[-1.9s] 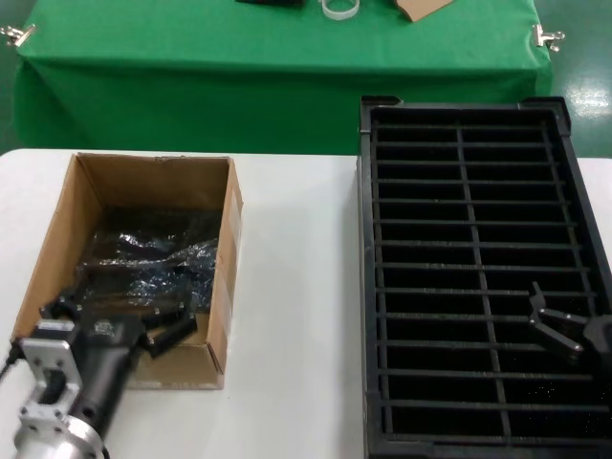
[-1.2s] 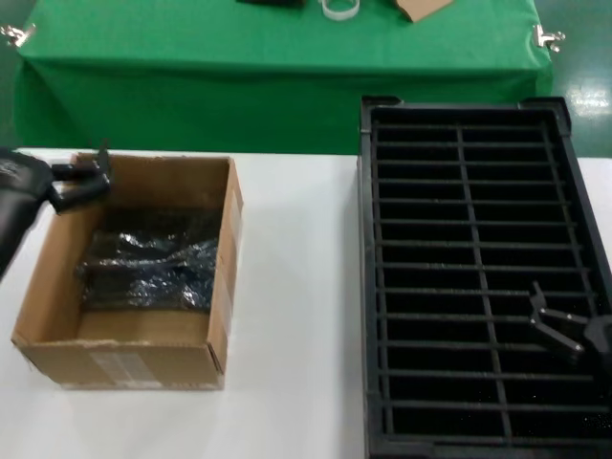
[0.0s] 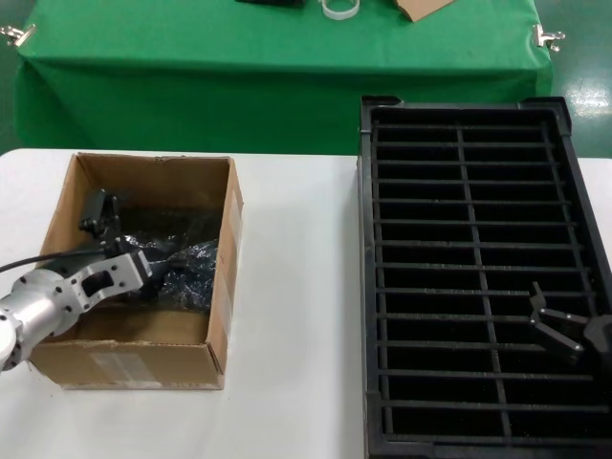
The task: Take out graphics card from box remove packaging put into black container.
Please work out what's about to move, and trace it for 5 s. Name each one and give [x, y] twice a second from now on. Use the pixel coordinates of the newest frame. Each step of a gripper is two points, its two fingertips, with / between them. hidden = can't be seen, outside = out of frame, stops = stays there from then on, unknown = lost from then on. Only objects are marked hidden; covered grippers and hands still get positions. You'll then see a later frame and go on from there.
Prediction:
translucent antistatic bag: [151, 240] [151, 240] [151, 240] [153, 240] [156, 223] [157, 188] [156, 115] [191, 122] [225, 128] [242, 149] [239, 150]
graphics card: [146, 245] [146, 245] [146, 245] [148, 245] [150, 228] [146, 192] [139, 121] [177, 128] [214, 135] [234, 152] [232, 150]
robot's left gripper: [130, 198]/[163, 271] [122, 215]/[146, 272] [125, 235]/[139, 268] [135, 244]/[139, 254] [136, 224]/[138, 229] [112, 165]/[115, 169] [84, 86]/[89, 91] [93, 51]/[99, 55] [149, 79]/[154, 83] [190, 117]/[193, 122] [193, 122]/[197, 127]
robot's right gripper: [526, 289]/outside [526, 289]/outside [526, 289]/outside [526, 289]/outside [526, 289]/outside [526, 289]/outside [526, 289]/outside [509, 276]/[610, 263] [420, 256]/[502, 218] [348, 255]/[413, 201] [314, 253]/[368, 199]

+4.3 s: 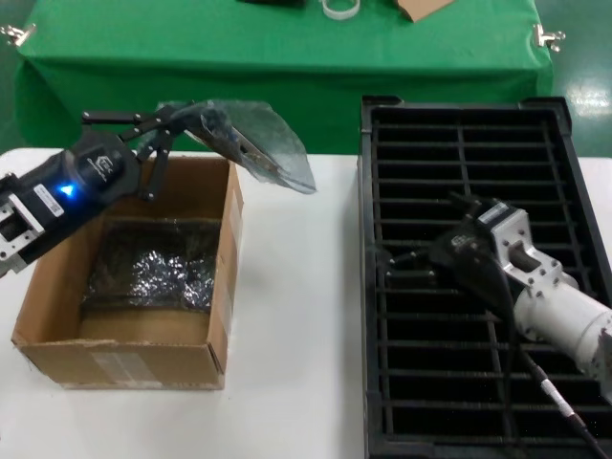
translucent antistatic bag: [243, 140] [241, 163] [235, 131] [245, 147] [248, 155] [255, 163] [271, 176] [288, 188] [297, 186] [307, 184] [308, 187]
graphics card: [233, 144] [234, 163] [229, 131] [240, 146] [243, 154] [251, 163] [267, 176] [284, 189] [296, 191] [308, 192] [310, 195]
robot's left gripper: [185, 107]/[189, 113] [193, 125]/[197, 131] [192, 99]/[196, 105] [209, 113]/[211, 118] [226, 143]/[228, 148] [207, 120]/[209, 125] [240, 150]/[242, 155] [254, 157]/[256, 162] [270, 151]/[272, 156] [284, 161]/[287, 166] [283, 155]/[285, 160]
robot's right gripper: [374, 253]/[446, 203] [322, 258]/[381, 201] [309, 238]/[353, 193] [325, 217]/[345, 198] [330, 204]/[337, 197] [321, 205]/[325, 202] [329, 204]/[332, 201] [331, 206]/[335, 203] [331, 209]/[334, 206] [334, 207]/[338, 204] [328, 215]/[338, 206]

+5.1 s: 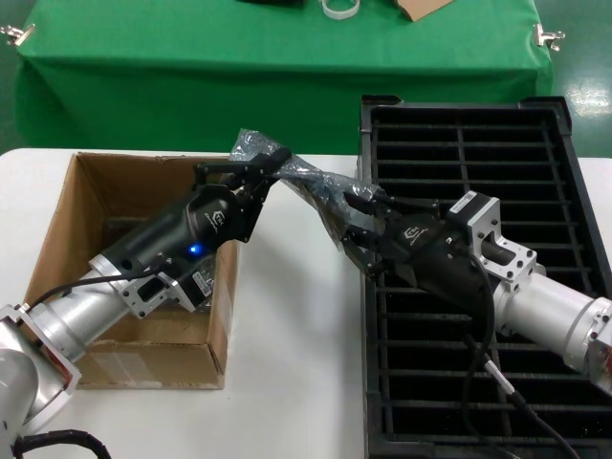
translucent antistatic bag: [309, 187] [314, 197] [311, 197] [300, 190] [302, 192] [299, 171] [315, 180] [319, 186] [324, 194] [327, 199] [326, 201]
graphics card: [311, 196] [316, 206] [308, 205] [298, 198] [300, 199] [300, 180] [314, 190] [319, 197] [328, 206] stops
robot's left gripper: [283, 157]/[286, 162] [294, 171]/[296, 175] [289, 175]/[291, 180] [276, 174]/[278, 179] [279, 166]/[281, 170] [270, 146]/[273, 150] [288, 152]/[291, 157] [292, 154]/[295, 159] [296, 158]/[298, 163] [303, 174]/[306, 179] [289, 173]/[291, 178]
robot's right gripper: [325, 219]/[340, 206] [324, 222]/[337, 209] [328, 217]/[332, 213] [338, 203]/[341, 200] [340, 199]/[344, 196] [338, 209]/[341, 206] [341, 209]/[344, 206] [339, 212]/[349, 203] [328, 226]/[355, 199] [332, 222]/[351, 203] [335, 216]/[344, 207]

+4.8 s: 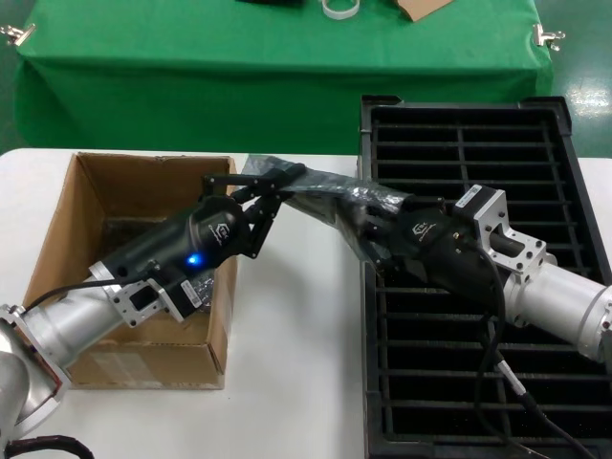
translucent antistatic bag: [326, 201] [325, 200] [324, 200] [323, 199] [322, 200] [320, 202] [316, 205] [312, 193] [311, 164] [305, 129] [291, 87]
graphics card: [327, 209] [329, 209] [332, 209] [334, 209] [332, 210] [328, 211] [322, 211] [341, 204] [411, 182] [459, 172] [473, 182]
robot's left gripper: [297, 173]/[299, 178] [285, 176]/[287, 181] [288, 172]/[290, 177] [291, 171]/[293, 176] [287, 173]/[289, 178] [284, 177]/[286, 182] [284, 180]/[286, 185] [279, 176]/[281, 181] [277, 165]/[279, 169] [261, 124]/[265, 129] [186, 35]/[191, 38]
robot's right gripper: [334, 220]/[349, 204] [334, 215]/[342, 206] [333, 215]/[341, 207] [332, 218]/[346, 205] [325, 227]/[354, 199] [324, 226]/[348, 203] [328, 220]/[339, 210] [351, 208]/[359, 201] [409, 194]/[418, 185] [510, 194]/[521, 186] [523, 208]/[534, 201]

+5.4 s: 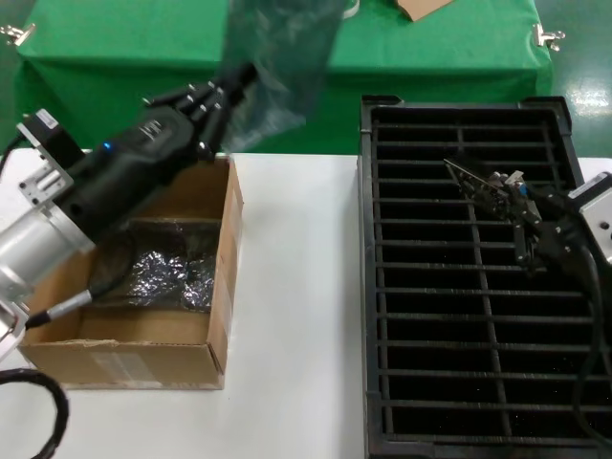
translucent antistatic bag: [280, 53] [282, 131] [281, 197] [266, 214] [255, 235] [257, 267] [258, 279] stops
graphics card: [485, 190] [484, 193] [481, 196] [474, 199] [464, 203] [441, 214] [433, 216] [435, 211] [440, 209] [444, 214] [445, 220]
robot's left gripper: [241, 71]/[245, 74] [270, 172]/[273, 173] [251, 215]/[254, 214] [232, 232]/[235, 230] [231, 231]/[238, 228] [231, 220]/[256, 206] [208, 197]/[252, 170] [210, 182]/[261, 151] [216, 180]/[270, 149] stops
robot's right gripper: [510, 208]/[521, 201] [507, 212]/[518, 205] [505, 215]/[515, 208] [503, 218]/[514, 211] [486, 216]/[496, 208] [450, 223]/[457, 214] [443, 217]/[448, 207] [453, 189]/[456, 178] [442, 202]/[444, 192] [450, 197]/[452, 187] [447, 207]/[449, 196]

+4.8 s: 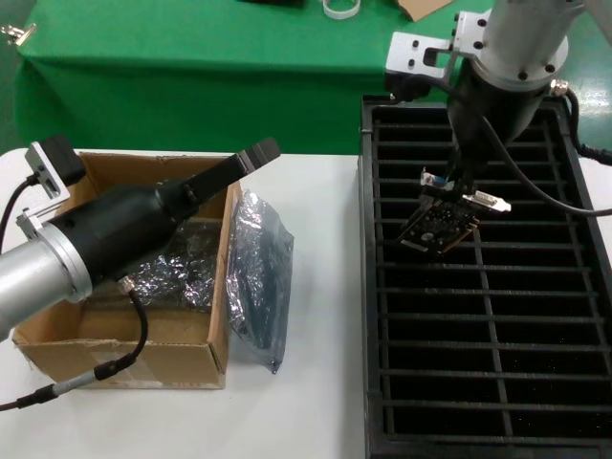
translucent antistatic bag: [259, 279] [264, 281] [268, 283] [275, 287] [299, 300] stops
graphics card: [444, 218] [448, 222] [453, 227] [456, 231] [448, 233] [445, 237] [440, 242] [426, 250] [417, 254] stops
robot's left gripper: [214, 177]/[268, 147] [210, 176]/[264, 146] [205, 173]/[260, 143] [203, 175]/[257, 146] [192, 173]/[245, 144] [180, 174]/[233, 145] [165, 167]/[219, 140] [148, 157]/[204, 133] [117, 112]/[182, 95] [94, 52]/[167, 37] [102, 101]/[183, 94]
robot's right gripper: [448, 202]/[449, 192] [455, 207]/[456, 197] [462, 214]/[462, 204] [465, 214]/[466, 204] [451, 216]/[451, 206] [441, 231]/[440, 221] [443, 228]/[442, 215] [449, 216]/[448, 183] [491, 150]/[511, 85] [495, 127]/[547, 37] [378, 199]/[423, 111]

